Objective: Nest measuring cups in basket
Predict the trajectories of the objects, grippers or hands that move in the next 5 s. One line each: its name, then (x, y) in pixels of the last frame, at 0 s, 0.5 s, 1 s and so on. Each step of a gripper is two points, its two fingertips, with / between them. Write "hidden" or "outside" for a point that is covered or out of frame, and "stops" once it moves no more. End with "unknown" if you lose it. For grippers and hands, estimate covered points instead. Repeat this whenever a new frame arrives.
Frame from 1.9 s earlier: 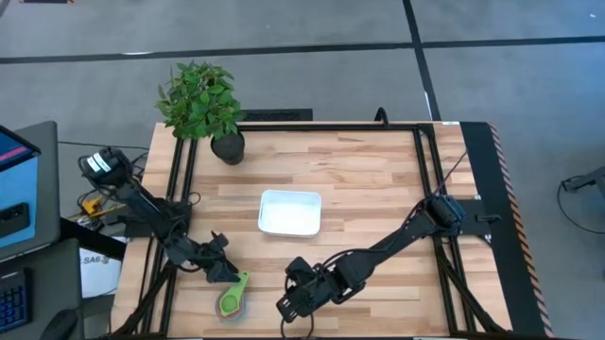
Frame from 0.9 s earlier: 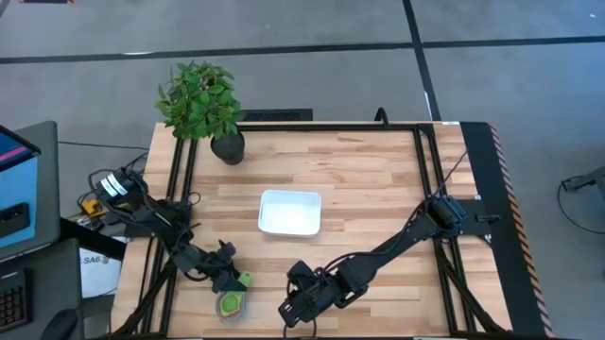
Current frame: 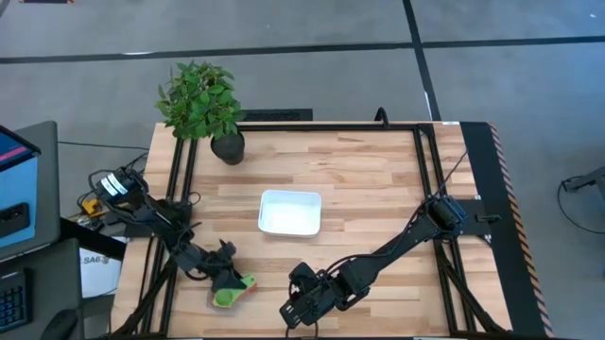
green measuring cup: (232, 292) (233, 286) (241, 271) (271, 267) (293, 259) (302, 256) stops
red measuring cup: (232, 293) (233, 287) (242, 271) (252, 271) hidden hidden hidden hidden hidden hidden hidden
blue measuring cup: (232, 293) (233, 287) hidden (249, 271) (265, 282) (271, 286) stops
orange measuring cup: (233, 294) (233, 288) (243, 271) (245, 271) (246, 271) (247, 271) (246, 272) (245, 272) (245, 272) hidden hidden
teal measuring cup: (232, 294) (232, 287) (239, 271) stops
robot's left gripper: (248, 281)/(248, 285) (247, 275)/(247, 278) (250, 257)/(249, 258) (251, 254)/(251, 255) (250, 255)/(251, 256) (250, 257)/(250, 259) (250, 258)/(250, 260) (258, 262)/(255, 264) (261, 253)/(261, 260) (256, 256)/(263, 273) (249, 265)/(256, 281)
robot's right gripper: (288, 303)/(291, 301) (288, 303)/(291, 301) (304, 290)/(307, 287) (313, 270)/(316, 268) (310, 275)/(313, 273) (297, 284)/(300, 282) (296, 281)/(299, 279) (293, 284)/(296, 281) (307, 273)/(309, 269) (354, 245)/(357, 242) (362, 242)/(365, 239)

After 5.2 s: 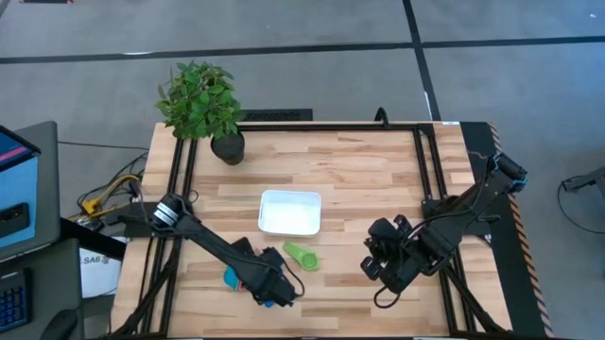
teal measuring cup: (237, 272) (236, 272) (238, 275) hidden hidden hidden hidden (236, 284) stops
robot's left gripper: (244, 259)/(252, 275) (233, 256)/(241, 272) (235, 261)/(237, 266) (239, 259)/(242, 264) (229, 268)/(232, 270) (215, 275)/(220, 277) (219, 268)/(228, 272) (249, 258)/(256, 263) (267, 256)/(282, 266) (272, 260)/(289, 269) (273, 262)/(286, 269)
robot's right gripper: (363, 241)/(366, 238) (364, 241)/(367, 238) (365, 240)/(368, 237) (367, 245)/(370, 241) (359, 255)/(361, 252) (351, 261)/(353, 258) (305, 286)/(307, 278) (307, 276)/(311, 269) (345, 261)/(351, 252) (357, 259)/(363, 250) (360, 258)/(365, 250)

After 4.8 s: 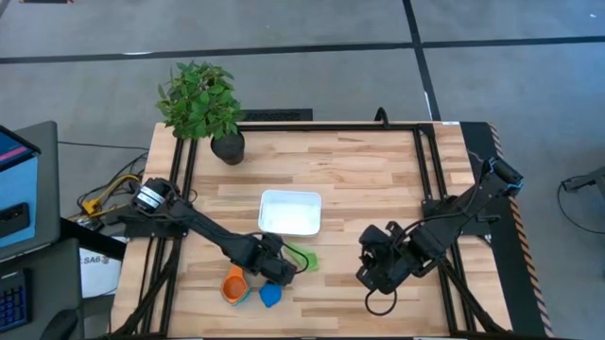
blue measuring cup: (271, 286) (272, 287) (280, 287) (289, 286) (299, 285) (318, 274) (315, 258) (308, 266) (303, 278) (296, 253) (295, 232)
robot's left gripper: (271, 261)/(287, 270) (276, 261)/(285, 266) (282, 263)/(286, 265) (284, 262)/(284, 262) (298, 262)/(298, 262) (318, 250)/(318, 250) (317, 227)/(317, 227) (311, 247)/(311, 247) (309, 249)/(309, 249) (291, 208)/(291, 208) (277, 192)/(277, 192)
robot's right gripper: (360, 258)/(365, 250) (359, 256)/(365, 249) (359, 254)/(364, 247) (351, 261)/(356, 255) (336, 273)/(339, 268) (347, 263)/(351, 258) (342, 265)/(348, 254) (328, 265)/(324, 255) (317, 254)/(307, 246) (322, 228)/(308, 220) (310, 214)/(295, 206)

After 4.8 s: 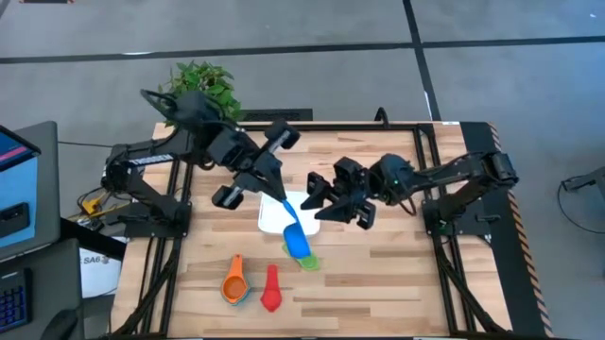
blue measuring cup: (296, 233) (293, 230) (290, 226) (290, 223) (294, 222) (274, 219) (279, 191) (285, 190) (282, 197) (262, 232) (242, 268)
robot's left gripper: (280, 196)/(280, 196) (278, 186)/(278, 186) (275, 189)/(275, 190) (278, 186)/(278, 186) (281, 185)/(281, 185) (280, 159)/(277, 162) (253, 150)/(256, 157) (273, 171)/(281, 179) (289, 174)/(291, 176) (266, 217)/(266, 217) (243, 258)/(244, 258)
robot's right gripper: (316, 215)/(301, 206) (302, 223)/(287, 217) (301, 220)/(286, 214) (297, 218)/(284, 212) (296, 223)/(288, 219) (274, 217)/(274, 216) (288, 191)/(289, 191) (294, 194)/(294, 194) (294, 195)/(294, 195) (287, 231)/(294, 225) (292, 243)/(299, 236)

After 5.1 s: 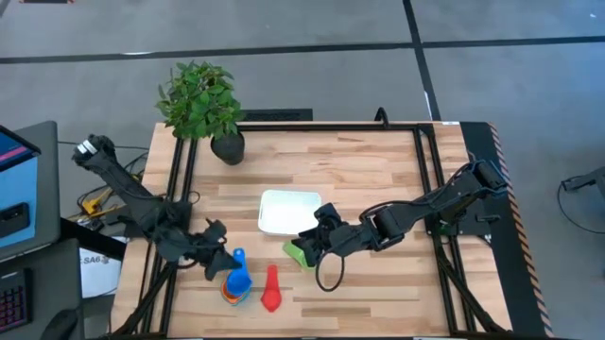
red measuring cup: (271, 291) (271, 291) (271, 291) (271, 291) (271, 291) (271, 291) (271, 291) (271, 291) (271, 291) (269, 303) (267, 310)
blue measuring cup: (238, 275) (235, 280) (231, 285) (230, 289) stops
orange measuring cup: (234, 281) (234, 285) (233, 289) stops
robot's left gripper: (243, 266)/(243, 266) (237, 273)/(237, 273) (238, 274)/(239, 274) (234, 274)/(235, 279) (225, 278)/(226, 284) (228, 261)/(228, 266) (216, 267)/(216, 269) (216, 261)/(216, 262) (216, 258)/(216, 258) stops
robot's right gripper: (292, 242)/(299, 236) (292, 242)/(299, 237) (291, 240)/(299, 235) (291, 237)/(298, 233) (291, 235)/(298, 232) (282, 256)/(289, 253) (267, 265)/(274, 260) (268, 271)/(280, 265) (268, 268)/(279, 258) (270, 281)/(275, 267) (269, 281)/(274, 271)

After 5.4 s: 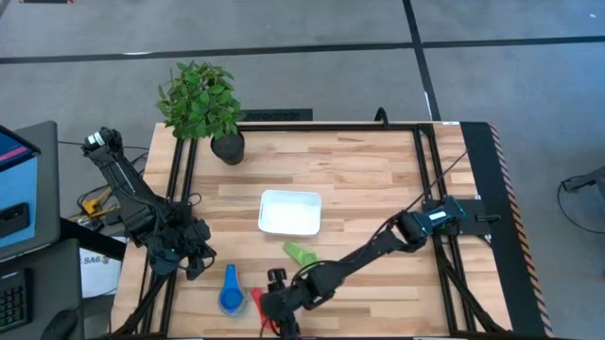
red measuring cup: (266, 311) (266, 311) (268, 310) (266, 298) (261, 280) (255, 262) (233, 227) (236, 211) (238, 203) (239, 195) (241, 188)
robot's left gripper: (217, 256)/(217, 256) (216, 257)/(216, 257) (217, 255)/(217, 255) (218, 253)/(218, 253) (218, 253)/(218, 253) (228, 244)/(228, 244) (225, 224)/(224, 234) (214, 199)/(215, 217) (232, 185)/(226, 199) stops
robot's right gripper: (269, 319)/(266, 302) (271, 328)/(259, 303) (283, 330)/(266, 309) (273, 315)/(264, 297) (273, 306)/(267, 289) (255, 274)/(256, 258) (240, 235)/(229, 224) (248, 217)/(231, 209) (256, 208)/(236, 199) (256, 198)/(235, 189) (256, 195)/(236, 187)

